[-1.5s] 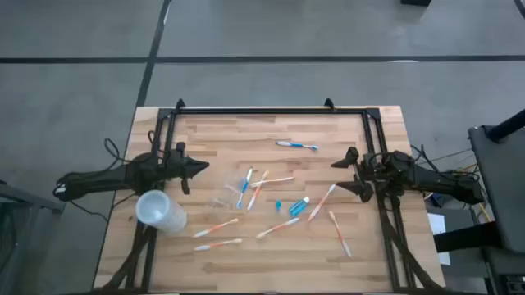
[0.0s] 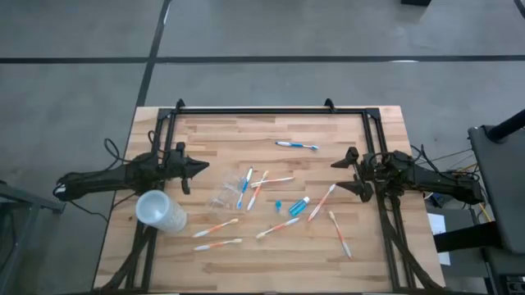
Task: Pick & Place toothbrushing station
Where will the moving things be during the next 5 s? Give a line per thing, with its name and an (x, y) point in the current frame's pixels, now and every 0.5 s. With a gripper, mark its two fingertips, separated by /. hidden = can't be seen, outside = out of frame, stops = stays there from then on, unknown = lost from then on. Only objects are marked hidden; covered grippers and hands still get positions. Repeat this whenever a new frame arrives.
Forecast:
robot's right gripper: (335, 183)/(330, 167) (335, 183)/(330, 167) (336, 183)/(330, 167) (340, 180)/(333, 163) (338, 180)/(332, 163) (329, 183)/(324, 167) (318, 178)/(317, 165) (298, 176)/(300, 165) (287, 177)/(291, 167) (286, 184)/(295, 179) (291, 188)/(301, 184)

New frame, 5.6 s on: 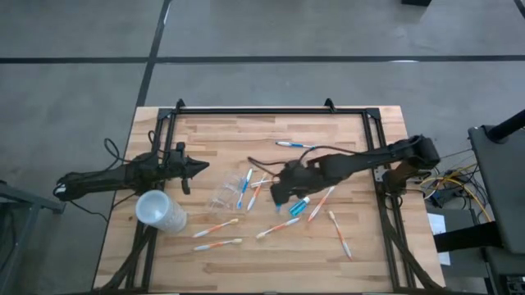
teal toothpaste tube with white cap: (278, 206) (278, 206) (278, 206) (278, 206) (278, 206) (278, 206) (277, 206) (277, 205) hidden (272, 172) (267, 172)
robot's right gripper: (277, 197)/(293, 193) (270, 200)/(287, 197) (271, 204)/(288, 202) (272, 205)/(287, 203) (273, 206)/(285, 204) (275, 205)/(283, 204) (278, 205)/(282, 204) (278, 204)/(281, 203) (274, 194)/(278, 193) (271, 177)/(275, 175) (268, 170)/(271, 167)

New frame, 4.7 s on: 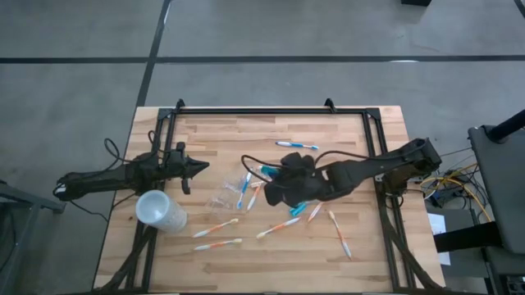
teal toothpaste tube with white cap: (272, 172) (263, 171) (271, 174) (279, 177) (284, 178) stops
robot's left gripper: (209, 166)/(209, 167) (209, 166)/(209, 167) (209, 166)/(209, 167) (209, 166)/(209, 167) (209, 166)/(209, 167) (209, 166)/(209, 167) (209, 166)/(209, 167) (209, 164)/(209, 165) (209, 163)/(209, 165) (207, 154)/(208, 158) (202, 141)/(202, 147)
robot's right gripper: (271, 172)/(274, 170) (265, 172)/(268, 169) (273, 178)/(274, 173) (288, 180)/(288, 175) stops

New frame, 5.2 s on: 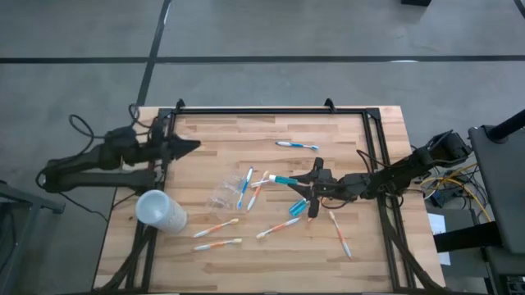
robot's left gripper: (209, 145)/(210, 147) (233, 158)/(235, 157) (246, 162)/(247, 162) (248, 167)/(248, 164) (262, 169)/(263, 165) (270, 175)/(271, 171) (270, 179)/(271, 176) stops

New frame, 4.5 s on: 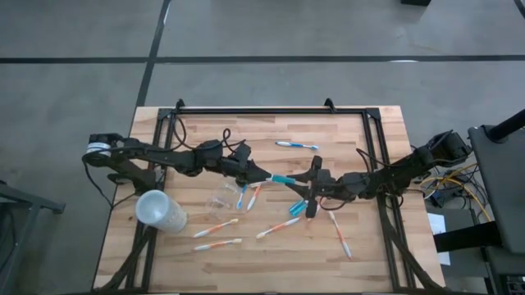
teal toothpaste tube with white cap: (281, 179) (281, 179) (281, 179) (281, 180) (280, 178) (262, 170) (233, 160) (217, 158) hidden hidden hidden
robot's left gripper: (270, 178)/(271, 176) (270, 178)/(271, 176) (270, 179)/(270, 177) (270, 178)/(270, 177) (269, 175)/(270, 174) (251, 162)/(253, 161) (217, 153)/(220, 153) (209, 160)/(214, 161) (211, 174)/(216, 176) (215, 174)/(219, 177) (216, 175)/(221, 179)

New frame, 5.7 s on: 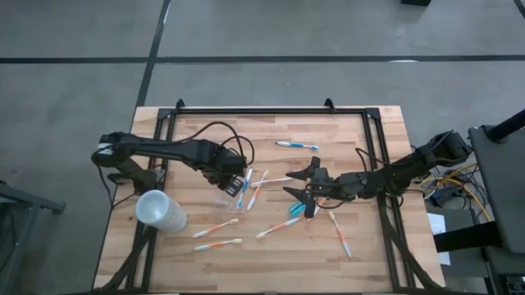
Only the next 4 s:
robot's left gripper: (220, 180)/(225, 183) (218, 184)/(223, 187) (222, 187)/(227, 190) (222, 187)/(226, 190) (221, 189)/(228, 193) (222, 192)/(229, 197) (230, 186)/(237, 191) (251, 156)/(256, 163) (258, 163)/(259, 172)

